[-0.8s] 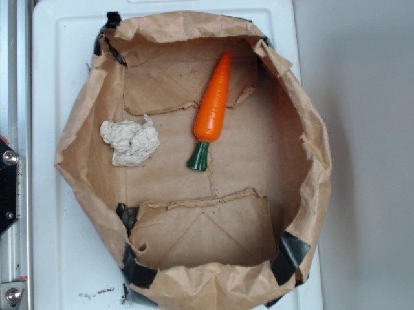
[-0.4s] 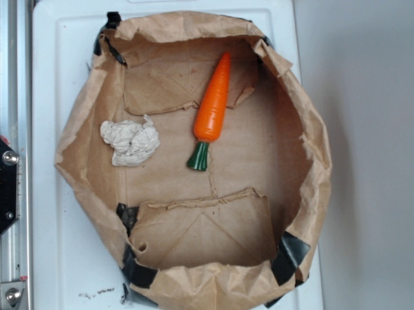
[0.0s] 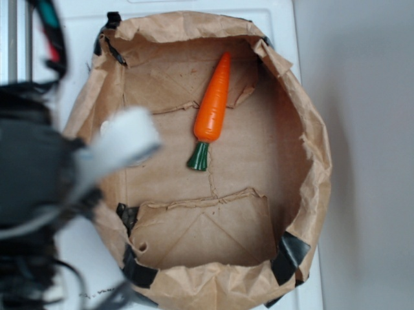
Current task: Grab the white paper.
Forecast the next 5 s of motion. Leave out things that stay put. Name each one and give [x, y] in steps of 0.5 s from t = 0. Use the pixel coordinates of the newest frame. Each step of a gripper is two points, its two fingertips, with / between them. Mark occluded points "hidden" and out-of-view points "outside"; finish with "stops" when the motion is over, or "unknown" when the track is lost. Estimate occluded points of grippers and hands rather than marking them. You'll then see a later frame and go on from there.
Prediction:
black robot gripper: outside [124, 169]/[133, 90] [124, 165]/[135, 94] [133, 163]/[139, 92] [151, 161]/[156, 93] [184, 161]/[192, 99] [184, 163]/[202, 102] [163, 166]/[175, 103] [131, 167]/[146, 102] [123, 168]/[135, 104] [131, 170]/[135, 107]

